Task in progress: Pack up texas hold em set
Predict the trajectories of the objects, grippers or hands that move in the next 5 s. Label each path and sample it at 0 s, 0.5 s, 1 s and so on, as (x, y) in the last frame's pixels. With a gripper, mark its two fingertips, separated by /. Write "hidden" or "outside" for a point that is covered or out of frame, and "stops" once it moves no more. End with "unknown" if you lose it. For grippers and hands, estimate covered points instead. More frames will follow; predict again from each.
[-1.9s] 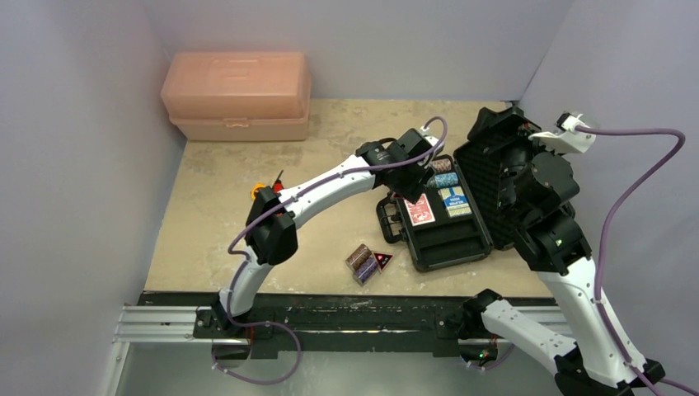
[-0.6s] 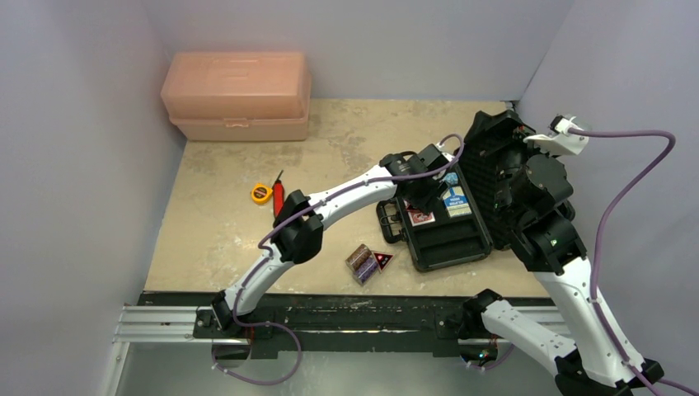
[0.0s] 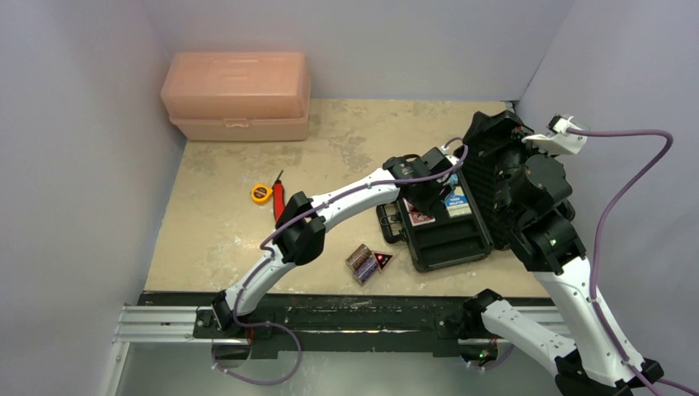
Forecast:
robot's left gripper: (420, 203)/(435, 214) (420, 203)/(434, 213) (416, 201)/(436, 216) (400, 194)/(422, 210) (357, 216)/(378, 234) (336, 225)/(357, 243) (314, 223)/(339, 238) (278, 225)/(306, 230) (252, 213)/(283, 218) (248, 212)/(279, 217) (235, 210)/(267, 212)
robot's right gripper: (478, 112)/(512, 130) (477, 111)/(511, 130) (473, 111)/(508, 129) (467, 112)/(502, 129) (448, 123)/(482, 137) (419, 146)/(453, 155) (386, 178)/(416, 180) (352, 205)/(382, 198) (335, 234)/(361, 215) (341, 258)/(365, 239) (343, 266)/(367, 247)

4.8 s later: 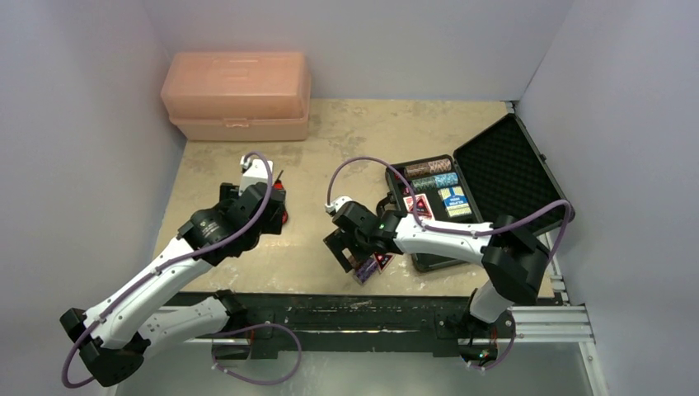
brown poker chip stack: (358, 257) (358, 257) hidden hidden hidden hidden hidden hidden (429, 232) stops
robot's right gripper: (344, 264)/(367, 244) (344, 267)/(367, 248) (349, 266)/(368, 249) (349, 264)/(366, 249) (344, 251)/(363, 237) (361, 234)/(383, 223) (406, 221)/(431, 216) (412, 229)/(436, 227) (419, 232)/(443, 230) stops

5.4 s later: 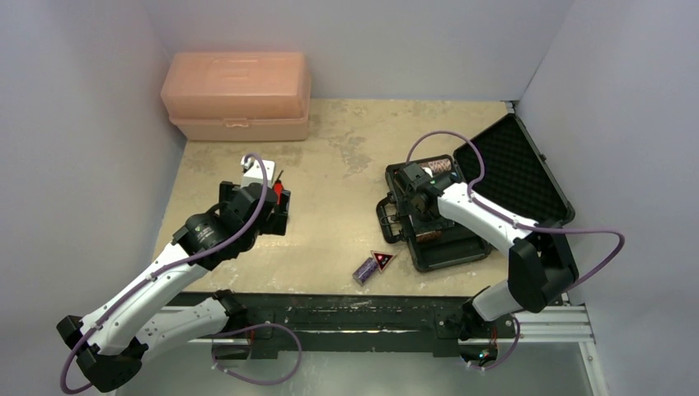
robot's right gripper: (413, 236)/(438, 231) (407, 239)/(438, 233) (407, 239)/(438, 233) (406, 235)/(438, 231) (407, 233)/(439, 231) (412, 218)/(442, 219) (428, 226)/(449, 229) (424, 228)/(443, 232) (420, 228)/(439, 233) (418, 228)/(440, 234) (402, 224)/(431, 226)

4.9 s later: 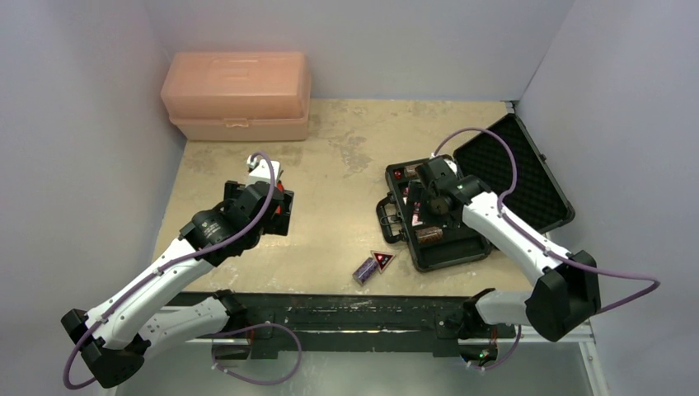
robot's left gripper: (244, 209)/(279, 215) (239, 208)/(274, 213) (216, 209)/(255, 208) stops
robot's right gripper: (408, 222)/(438, 226) (358, 248)/(387, 236) (349, 261)/(374, 243) (348, 269)/(372, 249) (349, 277)/(372, 257) (353, 282)/(376, 262) (355, 282)/(377, 262) (355, 282)/(376, 264) (357, 281)/(374, 266) (348, 274)/(365, 259) (355, 240)/(375, 229)

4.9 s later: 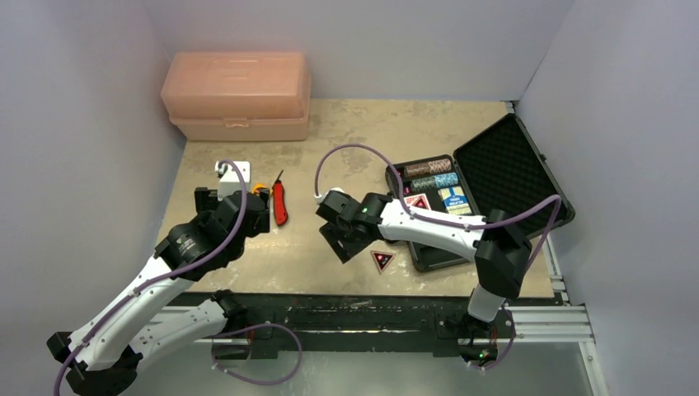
black poker case: (475, 196) (475, 196) (475, 196) (475, 196) (475, 196) (465, 193) (446, 188) (437, 185) stops
red and black triangular token: (419, 208) (419, 208) (419, 208) (419, 208) (419, 208) (409, 202) (391, 191) (382, 186) stops
brown poker chip stack: hidden hidden (429, 234) (429, 234) (429, 234) (417, 228) (394, 217) (383, 212) stops
purple poker chip stack: hidden hidden hidden hidden (457, 226) (446, 222) (424, 215) (412, 213) stops
robot's right gripper: (345, 255)/(364, 241) (397, 205)/(421, 202) (440, 211)/(463, 218) (449, 223)/(471, 232) (444, 226)/(467, 232) (441, 226)/(464, 228) (405, 214)/(427, 216) (398, 215)/(420, 217) (397, 214)/(420, 216) (395, 201)/(420, 204) (423, 206)/(436, 209)

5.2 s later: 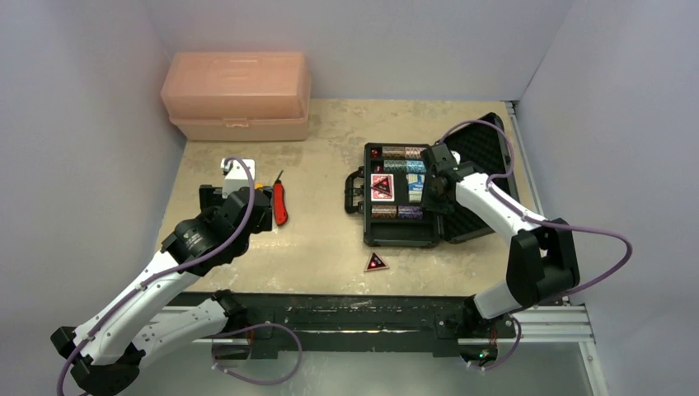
robot's right gripper: (426, 211)/(436, 213) (422, 210)/(431, 211) (421, 212)/(437, 213) (385, 217)/(416, 220) (376, 236)/(406, 249) (367, 257)/(397, 269) (366, 261)/(394, 271) (367, 257)/(392, 266) stops

